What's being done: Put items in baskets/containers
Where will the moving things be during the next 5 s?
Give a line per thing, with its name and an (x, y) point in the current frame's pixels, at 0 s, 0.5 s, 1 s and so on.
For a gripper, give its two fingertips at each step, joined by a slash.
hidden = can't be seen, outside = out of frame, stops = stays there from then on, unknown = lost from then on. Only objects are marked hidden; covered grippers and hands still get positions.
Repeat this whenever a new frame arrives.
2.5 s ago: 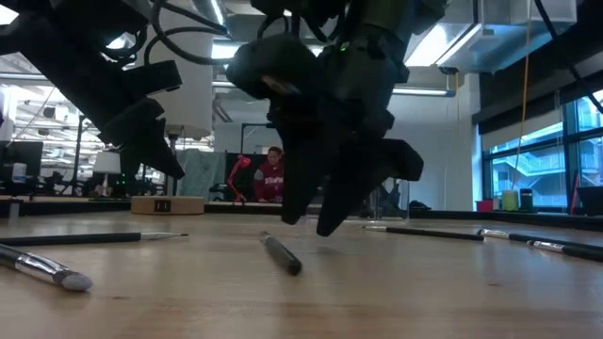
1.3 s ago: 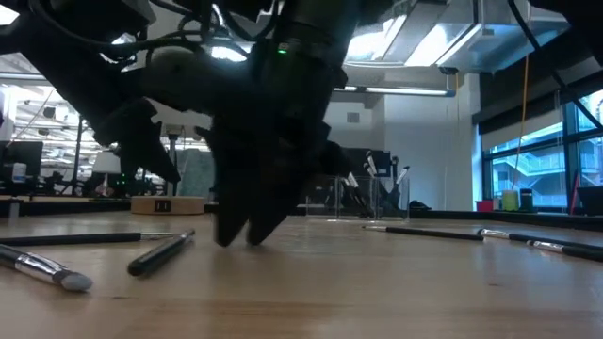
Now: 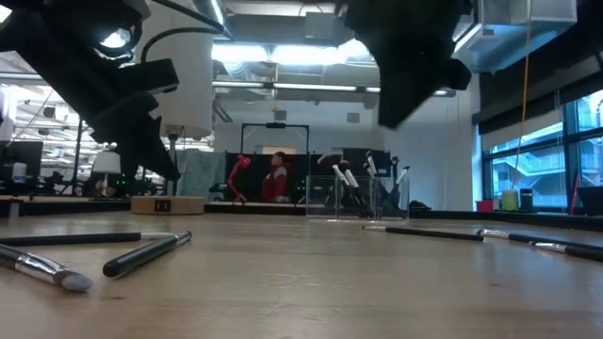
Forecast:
thick black makeup brush: (147, 254) (147, 254) (147, 254) (147, 254) (147, 254) (135, 254) (120, 254) (110, 253) (125, 254) (140, 254) (148, 254)
gray-bristled angled makeup brush: (28, 265) (28, 265) (28, 265) (28, 265) (28, 265) (25, 266) (20, 267) (16, 269) stops
robot's left gripper: (175, 179)/(177, 180) (183, 165)/(189, 165) (187, 172)/(195, 168) (235, 199)/(248, 195) (220, 203)/(238, 200) (165, 226)/(208, 223) (150, 255)/(178, 256) (159, 256)/(170, 257) (228, 213)/(237, 213) (288, 176)/(297, 175) (243, 171)/(265, 165)
robot's right gripper: (378, 127)/(386, 130) (355, 61)/(362, 64) (376, 87)/(383, 89) (404, 63)/(408, 68) (438, 43)/(440, 51) (443, 56)/(445, 62) (441, 52)/(443, 58) (436, 36)/(438, 43) (431, 32)/(433, 40) (459, 18)/(459, 26) (454, 22)/(454, 31)

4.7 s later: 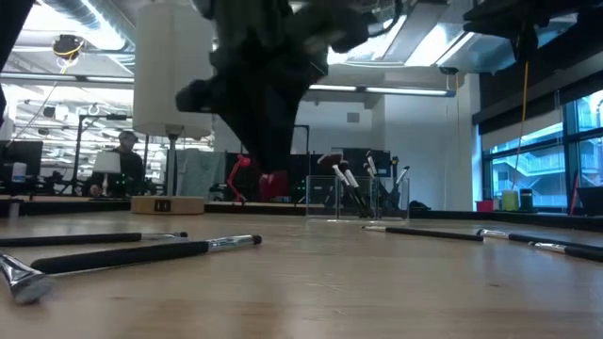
thick black makeup brush: (146, 254) (141, 253) (146, 250) (149, 252) (151, 252) (151, 252) (149, 250) (150, 248) (192, 234) (267, 205) (360, 156)
robot's left gripper: (270, 173)/(279, 170) (230, 197)/(256, 193) (216, 229)/(238, 230) (203, 221)/(222, 224) (223, 221)/(244, 222) (219, 237)/(240, 241) (218, 245)/(227, 247) (223, 245)/(227, 246) (231, 244)/(235, 245) (307, 199)/(311, 199) (395, 108)/(398, 107)
robot's right gripper: (459, 23)/(460, 31) (448, 25)/(449, 33) (445, 25)/(446, 33) (445, 26)/(446, 34) (445, 26)/(446, 34) (445, 26)/(446, 34) (445, 26)/(446, 34) (445, 26)/(446, 34) (445, 26)/(446, 34) (445, 25)/(446, 33) (466, 10)/(466, 19)

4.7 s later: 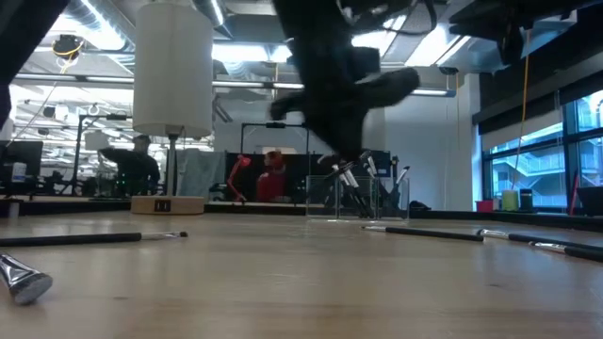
thick black makeup brush: (334, 175) (377, 143) (391, 148) (388, 163) (383, 187) stops
thin black makeup brush: (423, 233) (423, 233) (423, 233) (423, 233) (423, 233) (423, 233) (423, 233) (423, 233) (419, 231) (414, 230) (379, 186)
robot's left gripper: (353, 163)/(357, 163) (394, 95)/(397, 94) (395, 129)/(397, 129) (390, 140)/(397, 138) (390, 132)/(404, 129) (407, 164)/(419, 163) (406, 194)/(410, 195) (397, 221)/(396, 226) (387, 230)/(386, 232) (383, 234)/(382, 235) (356, 166)/(355, 168)
robot's right gripper: (449, 22)/(449, 30) (474, 8)/(474, 16) (474, 11)/(474, 19) (474, 10)/(474, 19) (474, 11)/(474, 20) (474, 11)/(474, 20) (466, 15)/(466, 24) stops

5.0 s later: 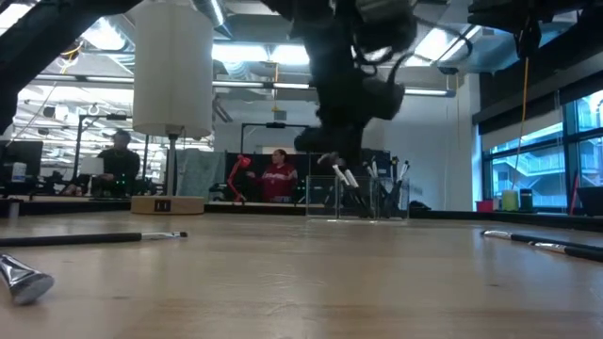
thin black makeup brush: (379, 186) (345, 136) (307, 153) (315, 178) (318, 188) stops
robot's left gripper: (356, 166)/(355, 168) (334, 120)/(332, 121) (296, 134)/(294, 135) (296, 141)/(291, 143) (337, 125)/(327, 133) (471, 151)/(464, 161) (462, 184)/(461, 190) (354, 115)/(358, 118) (270, 152)/(275, 152) (247, 161)/(252, 162) (258, 169)/(261, 169)
robot's right gripper: (463, 15)/(463, 23) (463, 16)/(463, 24) (463, 16)/(463, 24) (463, 15)/(463, 23) (463, 9)/(463, 18) outside/(463, 8) (468, 2)/(466, 12) (449, 44)/(450, 52) (468, 157)/(474, 162) (493, 206)/(503, 211) (506, 254)/(516, 256)

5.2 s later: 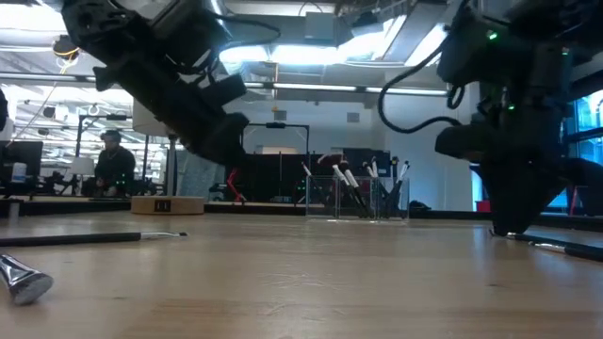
thin black makeup brush: (549, 242) (544, 239) (325, 175) (300, 218) stops
robot's left gripper: (251, 173)/(254, 174) (239, 185)/(241, 186) (237, 187)/(239, 189) (219, 194)/(221, 197) (218, 187)/(220, 190) (221, 156)/(224, 157) (201, 119)/(204, 119) (202, 118)/(204, 117) (202, 119)/(204, 118) (198, 126)/(199, 125) (181, 124)/(182, 122)
robot's right gripper: (514, 260)/(524, 261) (496, 243)/(499, 243) (338, 117)/(338, 117) (307, 127)/(307, 127) (331, 159)/(333, 160) (269, 156)/(274, 158) (263, 164)/(267, 164) (279, 181)/(279, 180) (286, 194)/(285, 193) (273, 160)/(275, 160) (298, 168)/(303, 167)

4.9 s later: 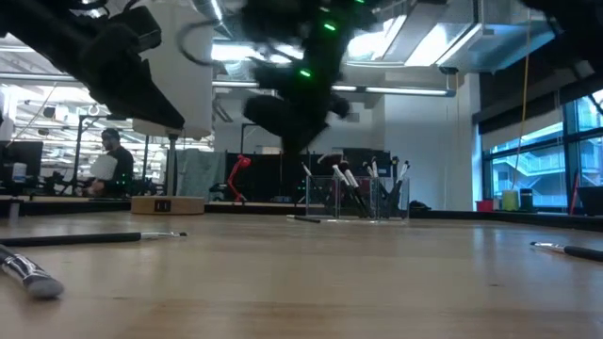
thin black makeup brush: (303, 218) (303, 218) (303, 218) (303, 218) (303, 218) (303, 219) (309, 221) (324, 224) (340, 226) stops
robot's left gripper: (182, 126)/(183, 125) (193, 113)/(195, 111) stops
robot's right gripper: (286, 160)/(291, 159) (305, 207)/(310, 208) (308, 206)/(314, 206) (313, 202)/(323, 203) (308, 213)/(324, 214) (318, 233)/(322, 233) (357, 235)/(358, 235) (358, 221)/(366, 221) (318, 187)/(329, 188) (312, 211)/(321, 212) (312, 233)/(320, 233)

